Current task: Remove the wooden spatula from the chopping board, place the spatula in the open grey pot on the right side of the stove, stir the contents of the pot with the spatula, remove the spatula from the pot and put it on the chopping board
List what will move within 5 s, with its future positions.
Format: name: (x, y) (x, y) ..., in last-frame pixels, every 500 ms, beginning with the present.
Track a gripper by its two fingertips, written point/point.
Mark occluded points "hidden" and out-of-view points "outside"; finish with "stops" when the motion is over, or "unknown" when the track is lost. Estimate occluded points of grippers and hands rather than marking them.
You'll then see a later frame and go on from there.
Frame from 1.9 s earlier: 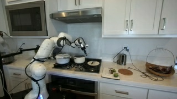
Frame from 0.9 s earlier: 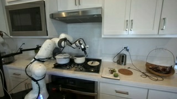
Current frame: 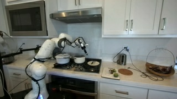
wooden spatula: (83, 56) (83, 55) (84, 54) (83, 53) (83, 53) (81, 52) (80, 52) (82, 52) (83, 51) (84, 51) (85, 51)
gripper: (87, 55)/(87, 55) (87, 55)/(88, 55) (88, 53)/(89, 53) (88, 51)/(89, 51) (87, 50)/(87, 50) (85, 48)/(85, 48) (84, 48)/(84, 48) (84, 48)/(85, 48) (86, 46)/(86, 47) (87, 46)/(87, 47) (87, 46)/(88, 47)

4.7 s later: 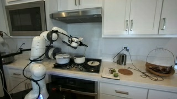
wooden spatula: (85, 51) (85, 52) (82, 53) (81, 53) (81, 53) (82, 53) (83, 53) (82, 52) (82, 52) (82, 53) (82, 56)
gripper: (87, 46)/(88, 47) (87, 47)/(88, 47) (84, 49)/(85, 49) (84, 49)/(84, 49) (84, 49)/(84, 49) (84, 49)/(84, 49) (85, 49)/(85, 49) (85, 49)/(85, 49) (85, 48)/(85, 48) (86, 47)/(86, 47) (87, 48)/(87, 47)

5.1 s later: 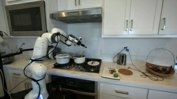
gripper: (87, 48)/(87, 48) (85, 49)/(85, 49) (84, 50)/(84, 50) (85, 49)/(83, 49) (85, 48)/(82, 49) (85, 46)/(82, 48) (85, 46)/(81, 48) (84, 48)/(80, 50) (83, 48)/(80, 49) (82, 49)/(78, 51) (82, 51)/(78, 52)

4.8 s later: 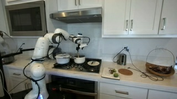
wooden spatula: (79, 57) (79, 57) (79, 57) (79, 57) (79, 57) (79, 57) (79, 57) (80, 56) (81, 55) (81, 52) (82, 49)
gripper: (82, 50)/(78, 52) (81, 51)/(77, 52) (80, 51)/(76, 52) (79, 52)/(75, 53) (79, 54)/(75, 55) (79, 55)/(76, 55) (78, 55)/(78, 55) (78, 54)/(78, 54) (79, 53)/(78, 53) (79, 50)/(79, 50) (79, 47)/(79, 47)

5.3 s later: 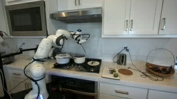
wooden spatula: (82, 47) (85, 47) (89, 48) (92, 50) (94, 51) (95, 50) (97, 52) (99, 55) (101, 57) (102, 59) (102, 61)
gripper: (81, 45)/(80, 45) (83, 44)/(83, 44) (87, 45)/(86, 45) (90, 47)/(90, 47) (93, 49)/(93, 49) (94, 49)/(93, 49) (97, 51)/(96, 51) (100, 55)/(99, 55) (101, 57)/(101, 57) (102, 59)/(102, 59) (102, 61)/(102, 61)

